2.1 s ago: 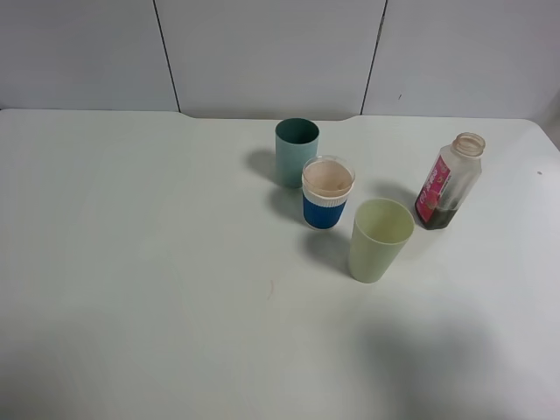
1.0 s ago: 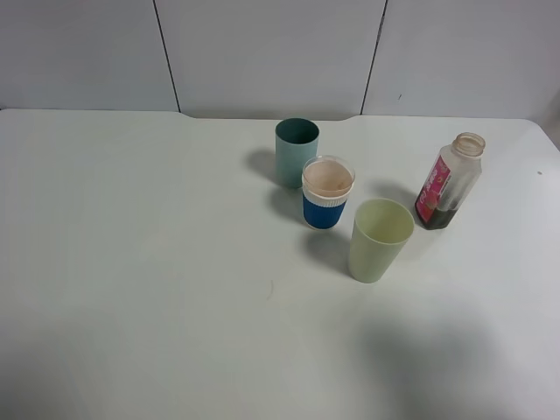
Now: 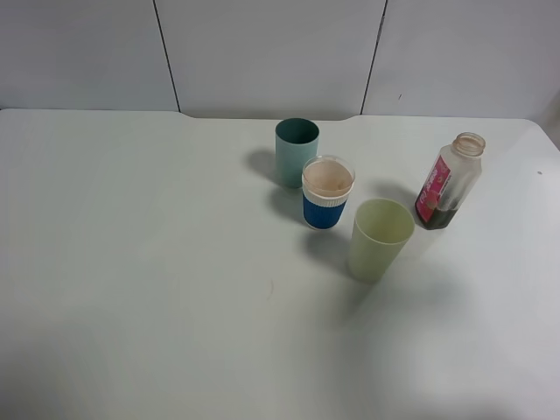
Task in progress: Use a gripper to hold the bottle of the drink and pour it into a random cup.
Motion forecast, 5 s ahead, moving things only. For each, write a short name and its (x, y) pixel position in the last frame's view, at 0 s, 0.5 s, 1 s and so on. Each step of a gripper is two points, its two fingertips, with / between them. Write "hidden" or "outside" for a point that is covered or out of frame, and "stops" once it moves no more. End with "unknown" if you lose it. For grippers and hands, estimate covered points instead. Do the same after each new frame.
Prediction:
clear drink bottle with pink label: (448, 183) (448, 183) (448, 183) (448, 183) (448, 183) (448, 183) (448, 183) (450, 182) (462, 166) (475, 149) (491, 132)
black robot gripper: outside (549, 225)/(558, 208) (495, 228)/(518, 192) (470, 226)/(499, 196) (445, 223)/(480, 200) (422, 216)/(469, 193) (419, 209)/(467, 187) (428, 202)/(466, 186) (439, 184)/(479, 169) (450, 166)/(493, 152) (461, 153)/(508, 137)

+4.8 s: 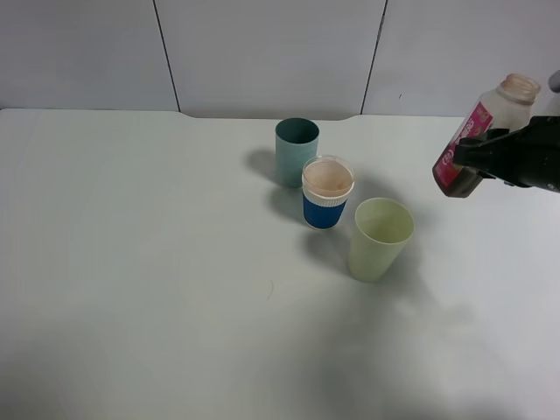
clear drink bottle with pink label: (484, 137) (507, 121) (493, 110) (481, 114) (473, 123) (467, 127) (454, 137) (452, 140) stops
black robot gripper: (458, 153)/(502, 140) (469, 152)/(521, 130) (473, 149)/(517, 114) (471, 144)/(503, 103) (468, 154)/(491, 101) (466, 159)/(482, 102) (457, 166)/(462, 111) (456, 168)/(457, 113) (457, 167)/(453, 114) (457, 166)/(449, 115) (457, 166)/(448, 115)

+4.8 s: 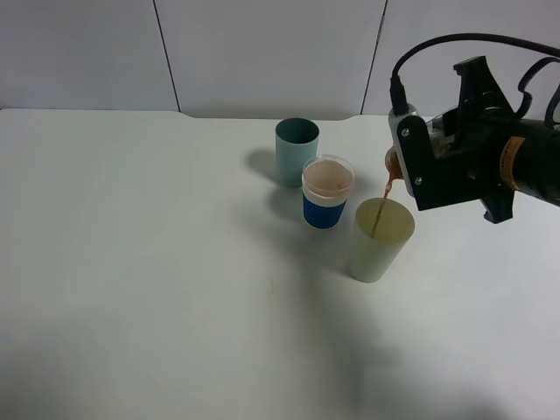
clear drink bottle with pink label: (450, 140) (448, 139) (446, 139) (445, 139) (441, 139) (439, 139) (443, 136) (443, 136) (442, 136) (438, 137) (433, 138)
black robot gripper: (457, 166)/(449, 115) (457, 165)/(447, 116) (457, 163)/(444, 117) (457, 163)/(441, 118) (454, 162)/(436, 120) (453, 161)/(431, 121) (457, 158)/(435, 119) (458, 157)/(436, 119) (458, 156)/(435, 120) (455, 156)/(430, 121) (451, 157)/(425, 122)

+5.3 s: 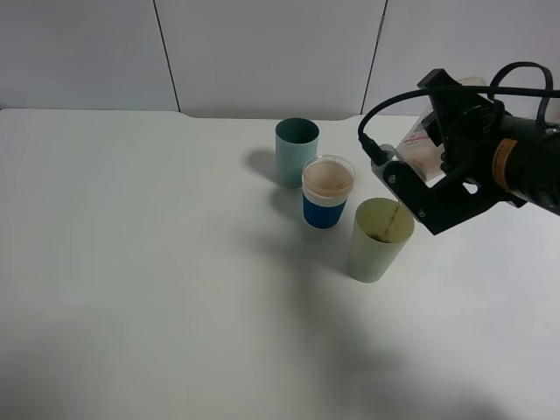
clear drink bottle with pink label: (432, 137) (440, 134) (466, 116) (501, 94) (522, 87) (474, 116) (456, 140) (446, 147) (439, 153) (439, 156) (439, 159)
black robot gripper: (451, 156)/(424, 122) (450, 158)/(439, 114) (459, 145)/(482, 99) (479, 121)/(525, 93) (488, 114)/(541, 93) (449, 135)/(492, 117) (430, 160)/(473, 143) (420, 168)/(462, 152) (414, 175)/(455, 158) stops

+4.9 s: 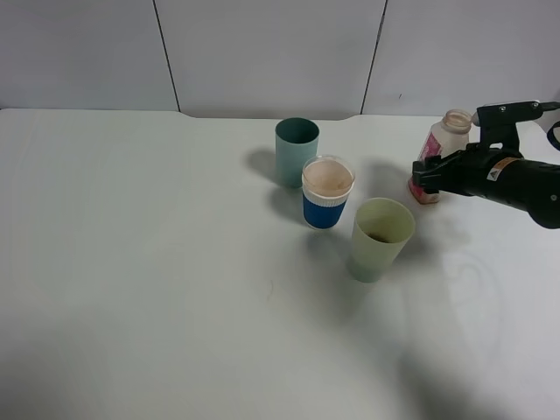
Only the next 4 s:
black robot gripper: (414, 174)/(458, 160) (411, 169)/(461, 158) (460, 96)/(492, 84) outside outside outside outside outside outside

